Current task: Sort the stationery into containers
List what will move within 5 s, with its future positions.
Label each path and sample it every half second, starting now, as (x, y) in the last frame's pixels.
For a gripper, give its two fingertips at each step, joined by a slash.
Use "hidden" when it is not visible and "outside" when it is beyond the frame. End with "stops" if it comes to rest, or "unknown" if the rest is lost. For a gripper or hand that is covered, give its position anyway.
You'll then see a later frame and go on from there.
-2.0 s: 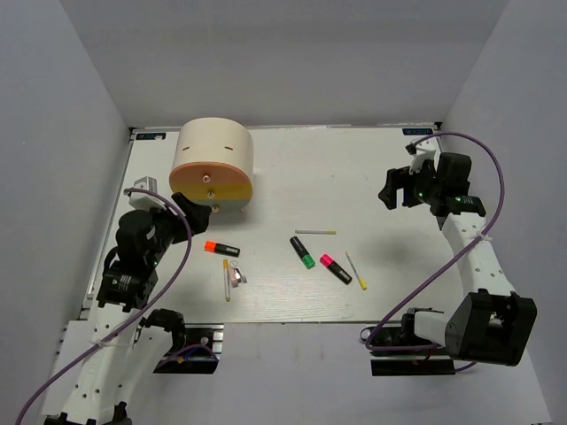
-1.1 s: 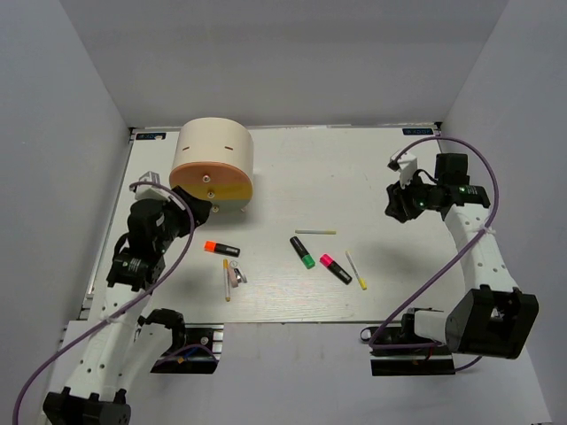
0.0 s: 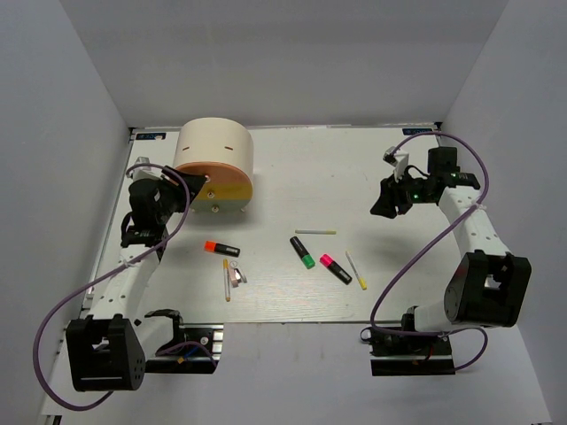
robot's left gripper: (195, 188)/(204, 177) (199, 185)/(205, 177) (201, 181)/(206, 174) (204, 178)/(206, 175) (204, 183)/(206, 179) (204, 199)/(207, 196) (204, 214)/(213, 202) (198, 234)/(212, 222) (191, 254)/(207, 239) stops
robot's right gripper: (371, 211)/(378, 204) (371, 211)/(378, 205) (371, 211)/(378, 205) (371, 211)/(378, 205) (371, 211)/(378, 205) (365, 217)/(379, 204) (362, 222)/(374, 208) (345, 227)/(347, 219) (308, 249)/(313, 235) (300, 253)/(310, 241) (298, 252)/(302, 248)

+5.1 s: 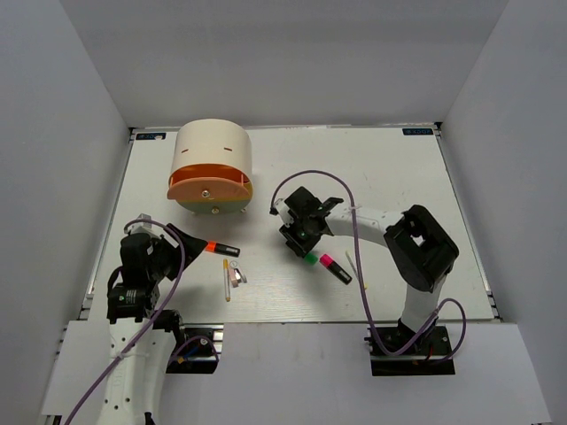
green-capped highlighter: (302, 251) (279, 181) (222, 155) (210, 158) (207, 161) (208, 167) (209, 174) stops
robot's left gripper: (189, 257)/(205, 242) (189, 254)/(205, 239) (189, 249)/(204, 235) (189, 248)/(204, 234) (189, 248)/(205, 234) (190, 248)/(205, 234) (192, 248)/(206, 234) (199, 260)/(205, 247) (198, 263)/(204, 247) (201, 257)/(207, 240) (207, 254)/(214, 236)
robot's right gripper: (299, 253)/(303, 248) (276, 190)/(280, 182) (219, 156)/(221, 148) (206, 159)/(206, 152) (203, 165)/(204, 158) (205, 166)/(205, 158) (205, 170)/(207, 155) (247, 140)/(249, 135) (297, 214)/(297, 213) (301, 233)/(301, 229) (302, 237)/(303, 233)

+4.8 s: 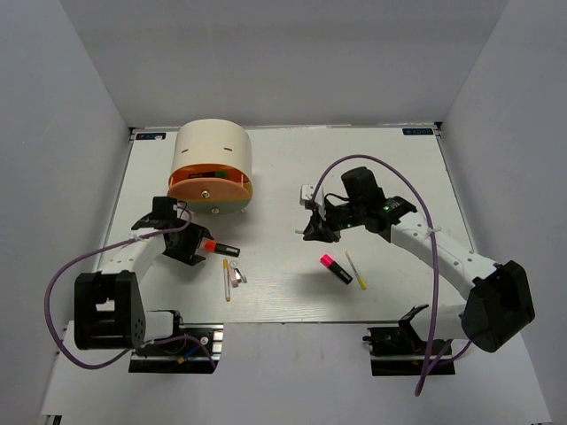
orange-capped highlighter: (222, 249) (222, 249) (223, 251) (222, 253) (220, 245) (227, 211) (220, 162) (204, 151) (198, 159) (197, 172) hidden
robot's left gripper: (204, 257)/(211, 239) (209, 254)/(218, 236) (212, 259)/(219, 246) (216, 260)/(219, 252) (212, 254)/(216, 247) (220, 216)/(225, 210) (214, 151)/(219, 146) (193, 148)/(199, 142) (189, 157)/(196, 151) (182, 167)/(201, 152) (173, 146)/(179, 141)
robot's right gripper: (303, 238)/(303, 234) (303, 238)/(303, 235) (303, 238)/(303, 234) (303, 238)/(303, 234) (303, 238)/(303, 234) (304, 239)/(304, 235) (304, 239)/(304, 235) (305, 239)/(305, 235) (305, 240)/(306, 236) (306, 241)/(307, 232) (316, 243)/(317, 239)

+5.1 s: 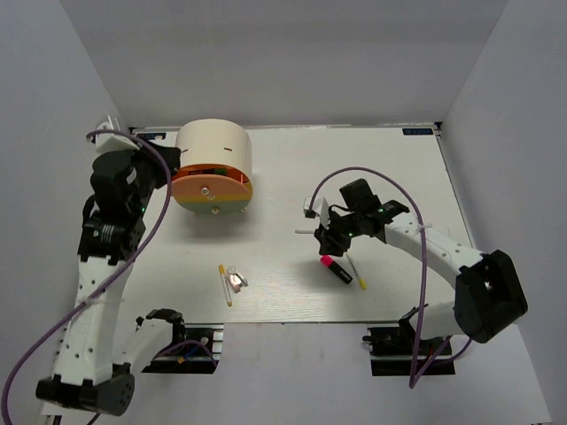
pink-capped highlighter: (336, 269) (336, 269) (337, 268) (302, 206) (246, 151) (209, 146) (201, 149) (203, 153) (206, 151) (209, 152) (212, 158)
robot's left gripper: (170, 153)/(178, 148) (183, 222)/(200, 208) (183, 222)/(200, 209) (188, 232)/(204, 218) (190, 238)/(205, 224) (189, 239)/(204, 225) (190, 242)/(205, 227) stops
robot's right gripper: (319, 253)/(322, 242) (328, 270)/(334, 256) (328, 266)/(332, 260) (303, 227)/(305, 219) (233, 133)/(238, 126) (202, 134)/(207, 132) (194, 149)/(198, 146) (196, 146)/(199, 142) (201, 141)/(204, 137) (204, 145)/(207, 140) (206, 154)/(209, 148)

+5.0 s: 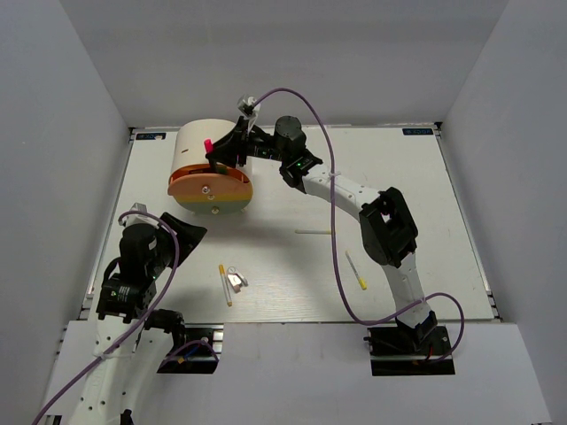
robot's left gripper: (190, 244)/(204, 229) (191, 241)/(205, 225) (199, 221)/(212, 210) (202, 201)/(216, 188) (203, 194)/(217, 182) (199, 191)/(213, 179) (199, 189)/(213, 177) (204, 200)/(213, 194) (210, 200)/(219, 195) stops
robot's right gripper: (206, 154)/(209, 148) (205, 159)/(210, 148) (233, 137)/(237, 129) (282, 168)/(286, 161) (298, 181)/(303, 174) (304, 186)/(309, 179) (306, 192)/(312, 185) (308, 194)/(313, 188) (311, 196)/(316, 189) stops

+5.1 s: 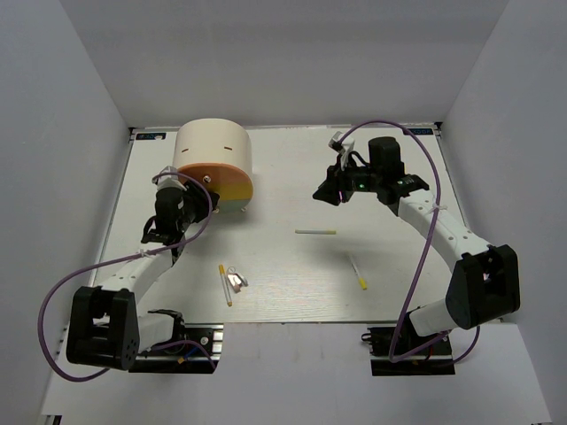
white pen with pale yellow cap: (315, 232) (315, 232) (315, 232) (315, 232) (315, 232) (315, 232) (315, 232) (315, 232) (315, 231) (303, 214) (270, 179)
robot's left gripper: (209, 200)/(217, 194) (210, 198)/(218, 193) (212, 197)/(217, 193) (210, 205)/(215, 202) (208, 213)/(215, 209) (200, 227)/(219, 215) (189, 241)/(210, 228) (188, 247)/(209, 233) (186, 252)/(206, 237) (190, 256)/(208, 238) (196, 264)/(213, 245)
robot's right gripper: (313, 195)/(318, 188) (313, 198)/(319, 191) (313, 198)/(319, 191) (314, 200)/(319, 193) (313, 201)/(320, 191) (321, 219)/(324, 212) (322, 235)/(322, 224) (319, 239)/(319, 227) (314, 232)/(314, 231) (298, 207)/(298, 205) (227, 176)/(226, 173)

